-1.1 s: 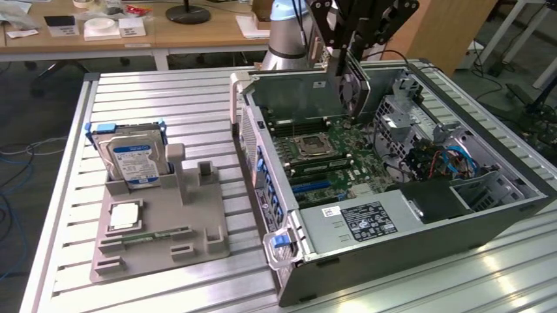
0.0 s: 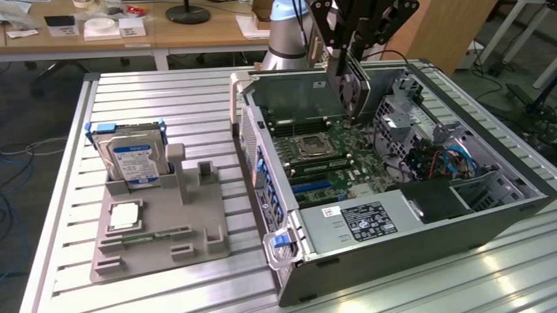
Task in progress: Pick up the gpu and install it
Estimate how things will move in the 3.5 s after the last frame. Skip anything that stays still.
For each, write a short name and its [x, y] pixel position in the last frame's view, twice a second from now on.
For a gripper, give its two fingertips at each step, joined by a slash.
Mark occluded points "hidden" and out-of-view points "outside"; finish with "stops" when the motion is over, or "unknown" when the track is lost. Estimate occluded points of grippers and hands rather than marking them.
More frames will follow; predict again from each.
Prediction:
graphics card with fan: [347, 79] [349, 79] [353, 78] [359, 76] [368, 76] [377, 75] [388, 74] [395, 73]
gripper: [348, 71]/[336, 72] [348, 71]/[336, 72] [351, 71]/[340, 72] [358, 70]/[346, 71] [366, 69]/[355, 70] [376, 68]/[365, 69] [385, 68]/[374, 68] [398, 67]/[388, 68]

